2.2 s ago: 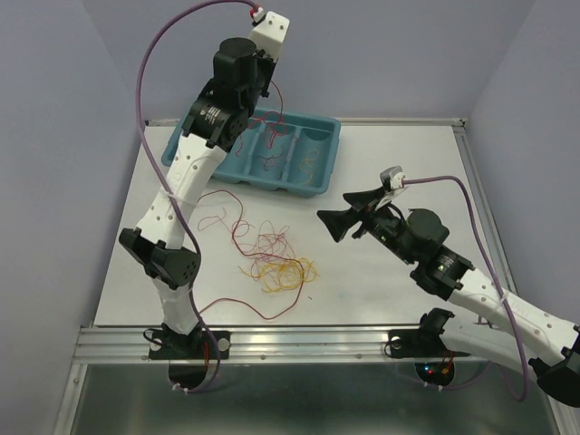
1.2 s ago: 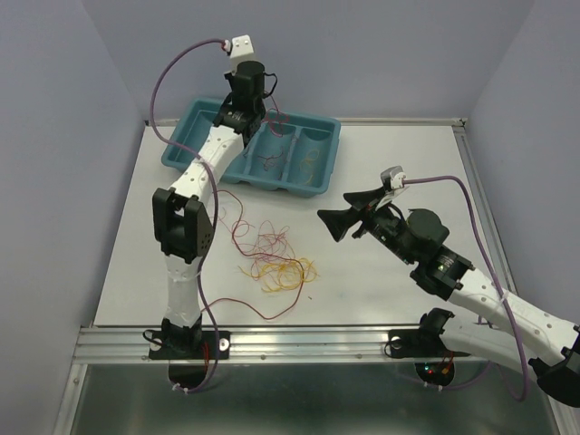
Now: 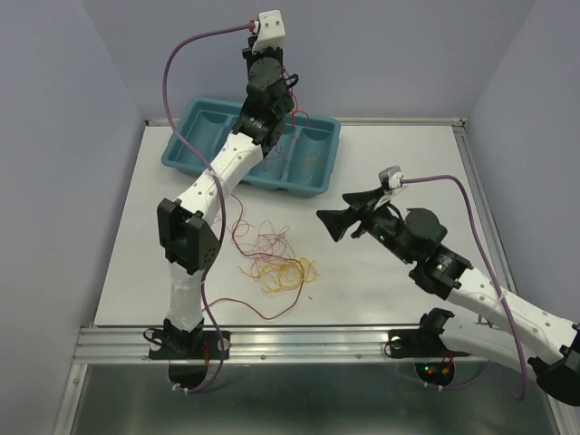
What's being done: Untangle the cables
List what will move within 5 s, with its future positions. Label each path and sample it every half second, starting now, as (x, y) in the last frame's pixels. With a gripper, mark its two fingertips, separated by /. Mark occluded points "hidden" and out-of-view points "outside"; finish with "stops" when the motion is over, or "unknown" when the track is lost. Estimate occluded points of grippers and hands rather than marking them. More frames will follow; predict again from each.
thin red cable: (288, 121) (279, 145) (276, 156) (277, 164) (278, 167) (278, 166) (275, 163) (275, 163) (274, 163) (273, 162) (273, 158)
robot's left gripper: (252, 43)/(252, 43) (253, 97)/(253, 97) (250, 110)/(250, 110) (264, 138)/(264, 138) (277, 158)/(277, 158) (267, 138)/(283, 144) (268, 138)/(292, 149) (282, 145)/(301, 157) (286, 154)/(294, 160) (288, 152)/(289, 153) (275, 147)/(275, 147)

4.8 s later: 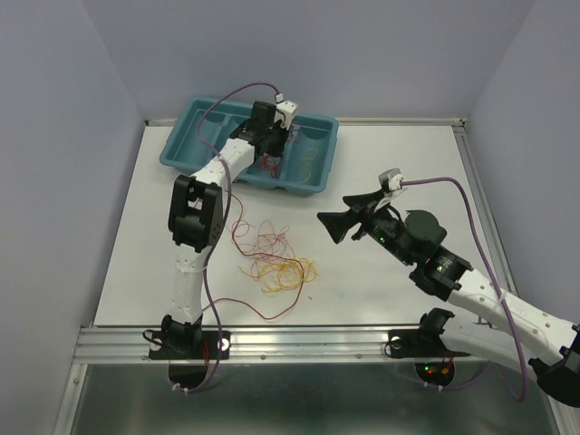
thin pink cable: (267, 243) (267, 243) (267, 243) (267, 243) (267, 243) (267, 243) (268, 241) (269, 231) (257, 191) (218, 117) (215, 97)
yellow cable: (283, 273) (283, 273) (283, 273) (283, 273) (283, 273) (283, 273) (283, 273) (284, 272) (281, 270) (270, 262) (267, 261)
thin orange cable: (275, 254) (275, 254) (275, 254) (275, 254) (275, 254) (275, 254) (275, 253) (275, 251) (270, 246) (260, 239) (257, 237)
robot's left gripper: (283, 150)/(283, 150) (264, 145)/(264, 145) (259, 157)/(278, 164) (245, 136)/(271, 148) (235, 190)/(259, 209) (271, 223)/(285, 245) (281, 232)/(284, 237) (286, 204)/(286, 204) (262, 133)/(262, 133) (185, 48)/(185, 48) (195, 48)/(195, 48)
robot's right gripper: (318, 212)/(341, 197) (318, 212)/(341, 197) (318, 212)/(342, 197) (309, 217)/(333, 205) (287, 237)/(309, 228) (314, 206)/(339, 203) (327, 198)/(351, 197) (324, 206)/(348, 202) (319, 214)/(340, 203) (316, 217)/(336, 203) (291, 248)/(307, 229)

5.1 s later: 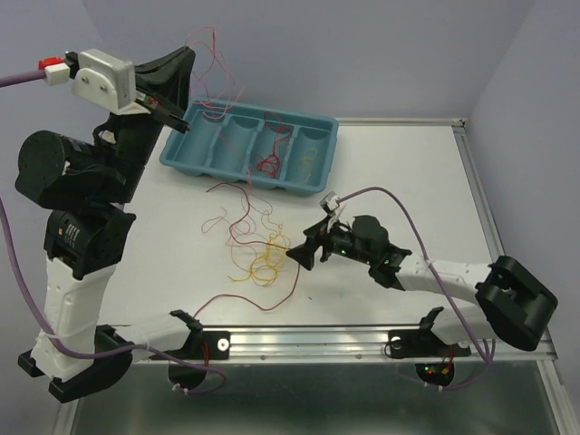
thin pink cable: (216, 96) (216, 96) (181, 93) (143, 101) (150, 101) (157, 106) (171, 112) (185, 119) (153, 113) (103, 107) (85, 113)
yellow cable: (266, 261) (266, 261) (266, 262) (264, 264) (264, 264) (268, 263) (275, 262) (280, 261) stops
thin orange cable: (256, 237) (256, 237) (254, 238) (249, 238) (248, 238) (270, 239) (307, 240) (335, 239) (330, 237) (326, 242) (319, 251)
robot's left gripper: (192, 48)/(192, 48) (193, 47)/(193, 47) (101, 38)/(101, 38) (103, 48)/(103, 48) (126, 50)/(126, 50) (96, 48)/(96, 48) (97, 43)/(97, 43) (139, 42)/(139, 42) (103, 35)/(103, 35) (12, 27)/(12, 27) outside
robot's right gripper: (286, 253)/(301, 233) (270, 242)/(276, 235) (306, 212)/(310, 211) (257, 252)/(273, 225) (244, 228)/(246, 226) (329, 204)/(329, 204) (373, 215)/(373, 215) (363, 214)/(389, 225) (364, 215)/(386, 224) (343, 224)/(368, 227) (314, 237)/(335, 233)

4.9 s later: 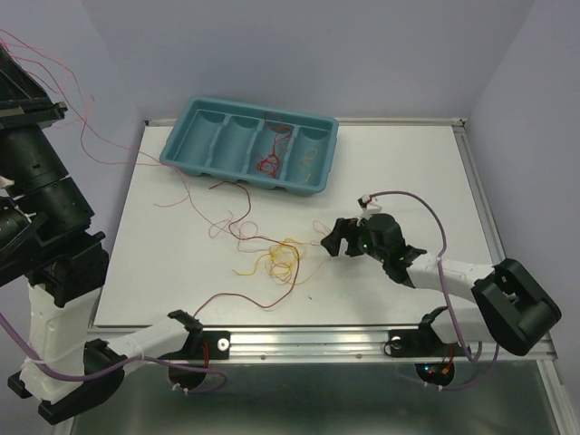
thin pink cable: (83, 113) (91, 113) (109, 111) (139, 120) (183, 115) (192, 116) (191, 120) (204, 129) (263, 165) (282, 196) (289, 216)
thin orange cable: (319, 251) (320, 252) (347, 237) (327, 255) (322, 260) (321, 260) (319, 260) (319, 258) (322, 251) stops
robot's left gripper: outside (20, 30)/(20, 30) (51, 39)/(51, 39) (102, 43)/(102, 43) (156, 52)/(156, 52) (152, 47)/(152, 47) (153, 51)/(153, 51) (185, 73)/(185, 73) (260, 142)/(260, 142) (286, 187)/(286, 187) (294, 196)/(296, 201)
robot's right gripper: (321, 241)/(344, 237) (309, 231)/(311, 230) (371, 205)/(371, 205) (349, 208)/(373, 205) (287, 242)/(300, 218) (253, 233)/(268, 208) (229, 233)/(229, 233) (238, 184)/(238, 184) (259, 112)/(259, 112) (269, 115)/(269, 115) (265, 115)/(265, 115)

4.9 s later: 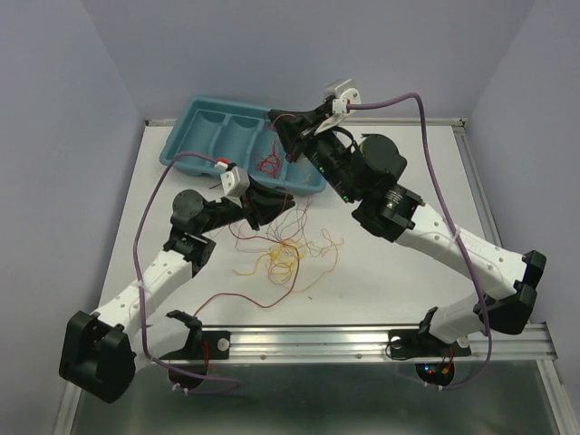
thin pink cable: (288, 213) (291, 226) (288, 225) (289, 225) (290, 222) (290, 210) (290, 198) (291, 181) (276, 147) (245, 99) (231, 69)
robot's left gripper: (293, 196)/(295, 201) (294, 187)/(299, 197) (288, 176)/(296, 187) (284, 175)/(302, 200) (280, 168)/(299, 194) (288, 175)/(301, 190) (289, 179)/(289, 179) (277, 142)/(277, 142) (266, 87)/(266, 87) (213, 20)/(213, 20) outside
robot's right gripper: (268, 111)/(268, 111) (256, 121)/(256, 121) (253, 121)/(253, 121) (268, 115)/(268, 115) (269, 116)/(269, 116) (260, 121)/(260, 121) (317, 136)/(317, 136) (344, 194)/(344, 194) (310, 199)/(336, 195) (289, 229)/(314, 216) (287, 228)/(311, 214)

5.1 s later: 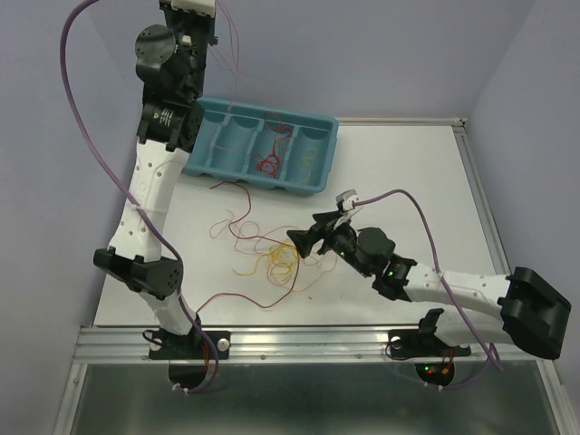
thin pink cable: (230, 65) (227, 74) (226, 107) (236, 125) (234, 133) (229, 143) (232, 149) (235, 153) stops
robot's left gripper: outside (203, 18)/(203, 18) (208, 65)/(208, 65) (219, 95)/(219, 95) (211, 106)/(211, 106) (192, 122)/(192, 122) (221, 129)/(221, 129) (231, 141)/(231, 141) (227, 145)/(233, 147) (212, 120)/(231, 125) (235, 167)/(258, 181)
robot's right gripper: (288, 229)/(312, 215) (296, 225)/(319, 210) (298, 222)/(322, 208) (299, 221)/(322, 207) (299, 221)/(322, 208) (299, 221)/(322, 208) (299, 221)/(322, 208) (299, 221)/(322, 208) (299, 221)/(322, 208) (299, 221)/(323, 208) (276, 225)/(304, 215)

